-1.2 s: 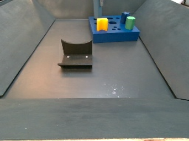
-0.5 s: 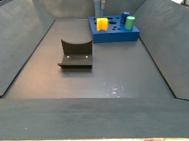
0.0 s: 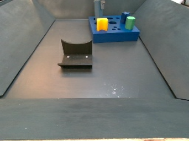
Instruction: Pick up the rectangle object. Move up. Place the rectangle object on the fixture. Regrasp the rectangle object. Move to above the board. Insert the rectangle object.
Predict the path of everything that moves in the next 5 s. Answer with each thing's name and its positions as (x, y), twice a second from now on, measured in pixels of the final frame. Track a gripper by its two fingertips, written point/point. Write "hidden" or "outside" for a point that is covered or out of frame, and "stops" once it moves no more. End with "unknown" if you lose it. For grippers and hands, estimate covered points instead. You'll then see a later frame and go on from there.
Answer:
gray-blue rectangular block: (99, 11) (98, 5) (97, 3) (95, 5) (93, 7) (95, 9) (99, 10) (96, 11) (97, 13) (99, 15) (98, 17)
gripper: (97, 8)/(102, 8) outside outside (96, 2)/(99, 3) (93, 3)/(96, 5) (95, 5)/(96, 7) (101, 7)/(101, 9) (96, 7)/(97, 10) (99, 9)/(100, 12) (99, 13)/(100, 16) (100, 15)/(100, 18)

